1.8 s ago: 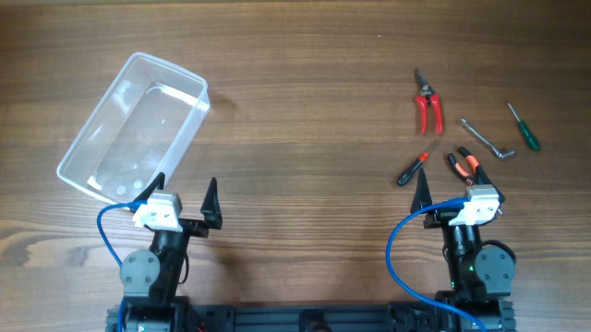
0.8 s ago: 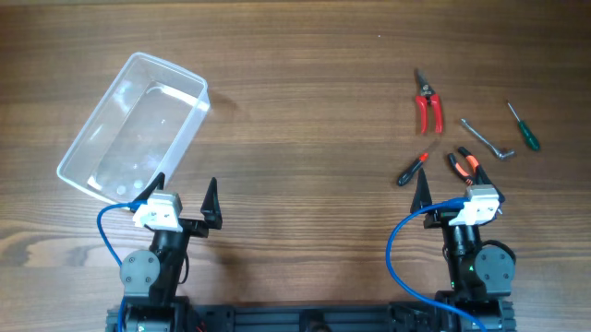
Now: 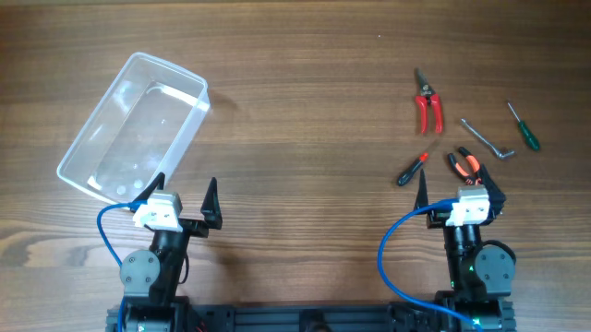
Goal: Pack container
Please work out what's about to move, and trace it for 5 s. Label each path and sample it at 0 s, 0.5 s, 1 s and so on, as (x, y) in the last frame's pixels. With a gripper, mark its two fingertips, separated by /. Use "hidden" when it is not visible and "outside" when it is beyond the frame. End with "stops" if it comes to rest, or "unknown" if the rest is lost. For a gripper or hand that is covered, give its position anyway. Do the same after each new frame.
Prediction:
clear plastic container: (135, 132) (135, 132) (135, 132) (135, 132) (135, 132) (135, 132) (133, 126) (131, 121) (129, 116) (206, 119) (285, 124)
robot's left gripper: (164, 174)/(212, 179) (160, 179)/(206, 178) (134, 181)/(180, 159) (122, 184)/(162, 147) (87, 212)/(103, 166) (96, 212)/(114, 173) (99, 210)/(115, 178) (105, 196)/(108, 190) (108, 185)/(108, 185) (131, 146)/(131, 145) (217, 133)/(218, 133)
robot's right gripper: (423, 170)/(477, 165) (411, 171)/(462, 161) (395, 144)/(439, 137) (395, 133)/(437, 138) (403, 134)/(448, 142) (403, 134)/(448, 142) (403, 134)/(448, 142) (403, 134)/(448, 142) (403, 134)/(448, 142) (422, 136)/(469, 148) (459, 123)/(512, 144)

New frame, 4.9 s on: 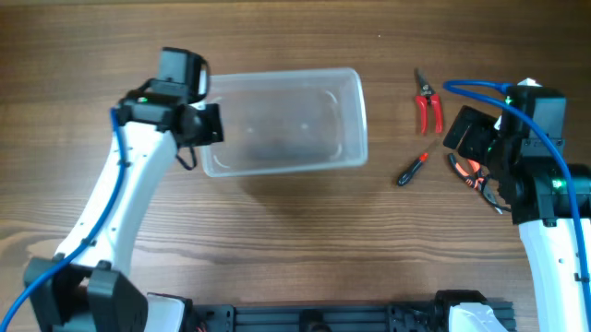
clear plastic container: (284, 123) (290, 131) (296, 138) (301, 145) stops
black and red screwdriver: (416, 165) (416, 165) (416, 165) (416, 165) (416, 165) (416, 165) (416, 165) (416, 165) (416, 165) (420, 169) (425, 174)
robot's left gripper: (205, 129)/(205, 129) (229, 147)/(229, 147) (215, 149)/(245, 150) (202, 130)/(247, 131) (102, 132)/(154, 109) (101, 134)/(152, 110) stops
robot's right gripper: (459, 120)/(512, 141) (458, 125)/(512, 145) (458, 126)/(512, 145) (446, 128)/(499, 143) (422, 103)/(469, 118) (401, 130)/(434, 161) (402, 150)/(433, 179) (404, 150)/(433, 178) (411, 161)/(430, 178) (416, 176)/(426, 185) (419, 180)/(424, 183)

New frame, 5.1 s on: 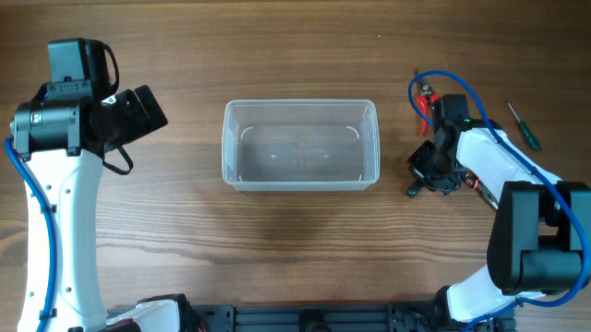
black and red screwdriver: (426, 175) hidden hidden hidden (292, 184) stops
robot's right gripper: (419, 180)/(424, 183) (419, 177)/(423, 181) (369, 113)/(375, 111) (300, 174)/(299, 168) (300, 182)/(305, 161) (399, 52)/(447, 44) (401, 114)/(435, 115) (402, 116)/(430, 118) (416, 117)/(427, 119) stops

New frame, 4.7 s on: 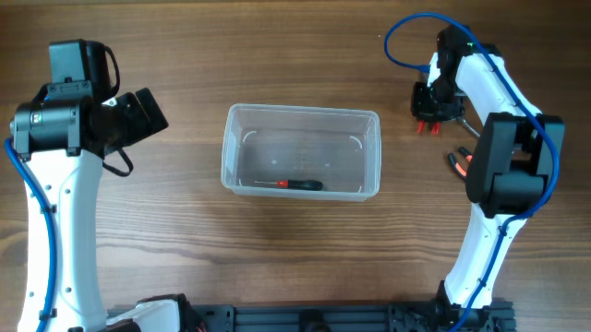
red-handled snips: (428, 103) (428, 104) (428, 105) (361, 115) (307, 131) (299, 162) stops
robot's right gripper: (420, 118)/(423, 118) (420, 118)/(423, 118) (420, 119)/(423, 120) (348, 68)/(352, 66) (296, 141)/(297, 138) (293, 168)/(304, 148) (405, 94)/(451, 96) (450, 122)/(496, 142) (433, 172)/(473, 167) (429, 181)/(461, 175) (435, 180)/(456, 176)

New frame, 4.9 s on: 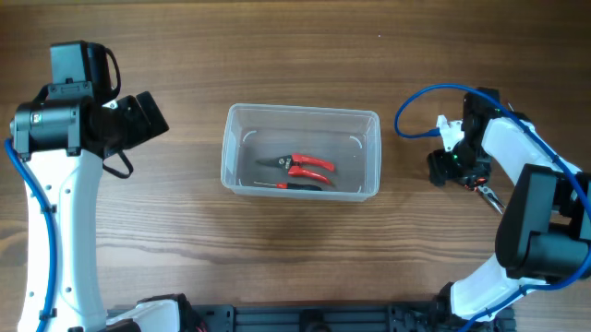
orange and black pliers: (475, 179) (475, 180) (472, 184) (471, 192) (441, 142) (361, 140) (314, 153) stops
robot's right gripper: (434, 180)/(458, 176) (437, 180)/(455, 176) (441, 177)/(450, 175) (444, 174)/(448, 174) (433, 139)/(437, 138) (305, 132)/(308, 128) (288, 160)/(290, 157) (297, 140)/(321, 105) (486, 93)/(540, 82) (462, 141)/(495, 126) (472, 153)/(499, 142)

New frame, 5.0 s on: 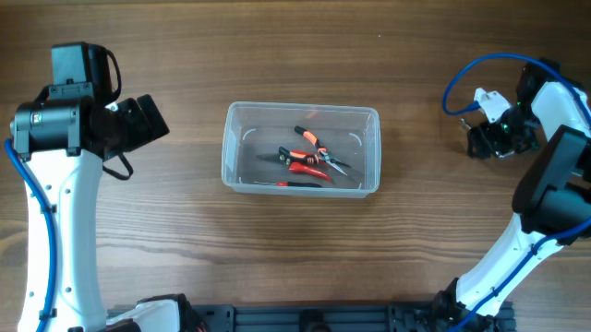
L-shaped metal socket wrench: (488, 140) (486, 141) (485, 139) hidden (310, 160) stops
robot's left gripper: (104, 148)/(155, 124) (104, 148)/(155, 124) (104, 147)/(155, 123) (103, 145)/(154, 121) (104, 148)/(155, 124) (109, 126)/(162, 109) (103, 116)/(153, 104) (104, 115)/(153, 102) (104, 116)/(154, 103) (105, 120)/(155, 107) (106, 124)/(156, 110)
robot's right gripper: (472, 153)/(499, 142) (481, 148)/(490, 145) (475, 141)/(475, 141) (384, 74)/(384, 74) (319, 153)/(319, 152) (318, 164)/(325, 148) (494, 64)/(540, 52) (534, 111)/(576, 104) (509, 132)/(540, 125) (513, 132)/(536, 126) (512, 134)/(529, 130)

